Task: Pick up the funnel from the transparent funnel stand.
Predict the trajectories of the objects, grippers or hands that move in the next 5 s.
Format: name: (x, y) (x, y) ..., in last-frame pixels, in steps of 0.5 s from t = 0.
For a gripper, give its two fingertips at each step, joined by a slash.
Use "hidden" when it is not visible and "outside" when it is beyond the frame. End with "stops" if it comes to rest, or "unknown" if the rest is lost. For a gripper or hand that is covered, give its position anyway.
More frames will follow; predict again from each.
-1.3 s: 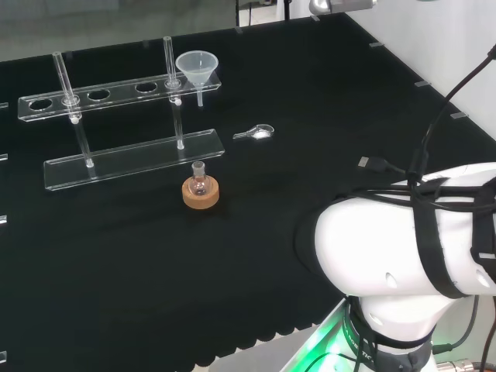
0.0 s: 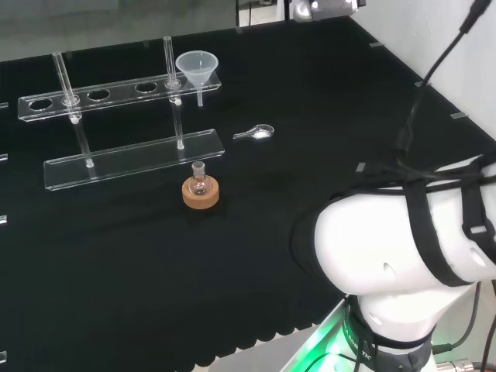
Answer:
robot gripper: outside outside (216, 2)/(271, 2) (199, 26)/(253, 19) (188, 47)/(242, 31) (179, 65)/(230, 42) (178, 75)/(225, 50) (178, 82)/(219, 58) (182, 83)/(211, 63) (184, 82)/(209, 64) (184, 76)/(209, 58)

